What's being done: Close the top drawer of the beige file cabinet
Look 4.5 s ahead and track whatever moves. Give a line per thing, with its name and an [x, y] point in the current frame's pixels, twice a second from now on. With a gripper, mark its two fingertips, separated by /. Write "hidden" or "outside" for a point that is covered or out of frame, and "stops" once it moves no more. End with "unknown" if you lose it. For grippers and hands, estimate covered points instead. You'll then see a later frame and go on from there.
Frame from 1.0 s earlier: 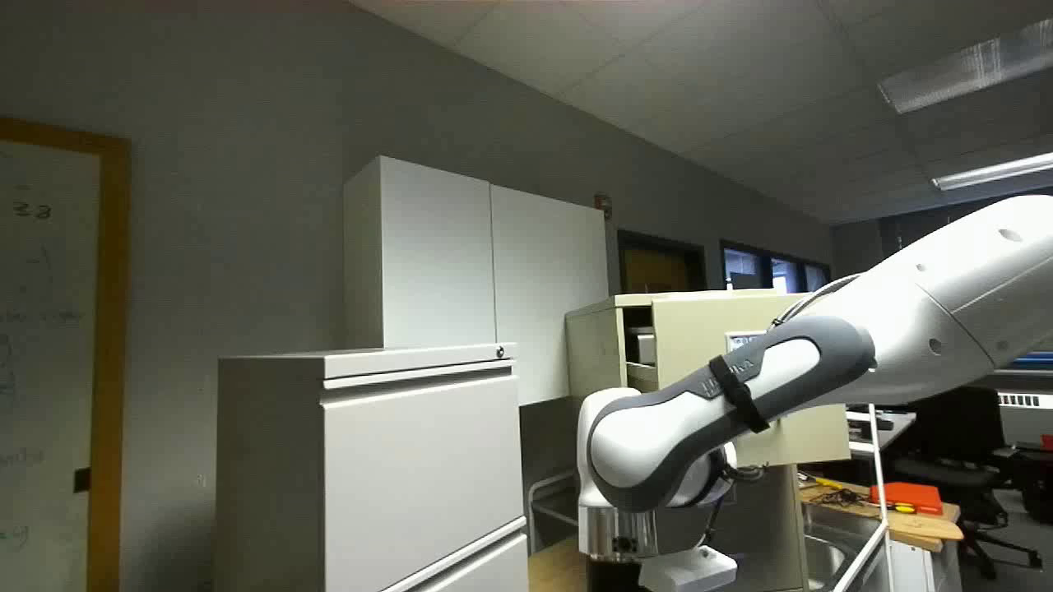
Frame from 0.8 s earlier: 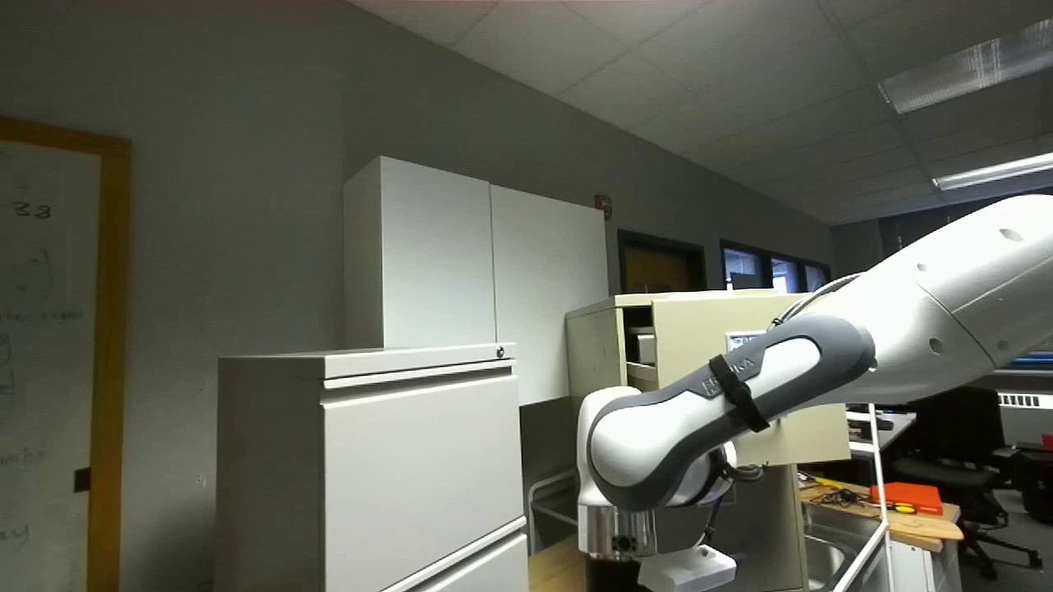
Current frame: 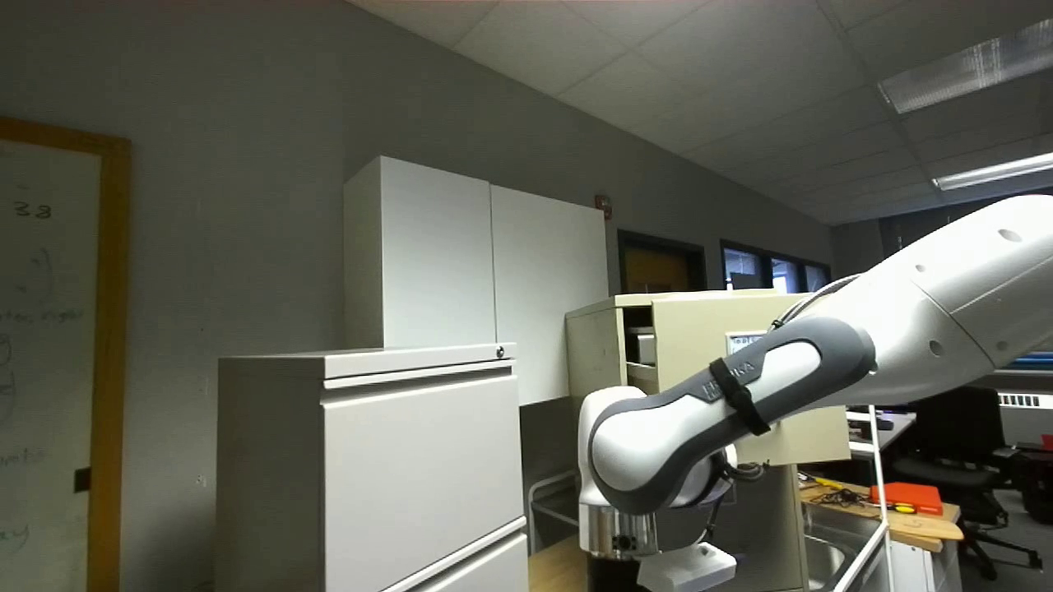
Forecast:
beige file cabinet drawer: [737, 380] [737, 380] [737, 380] [737, 380] [737, 380] [737, 380] [737, 380] [731, 378] [721, 376] [714, 374]
gripper: outside outside [674, 587]/[666, 590] [689, 515]/[689, 515] [697, 445]/[696, 446] [705, 418]/[704, 419] [680, 406]/[680, 406] [668, 402]/[667, 402] [658, 398]/[657, 398] [651, 395]/[651, 395]

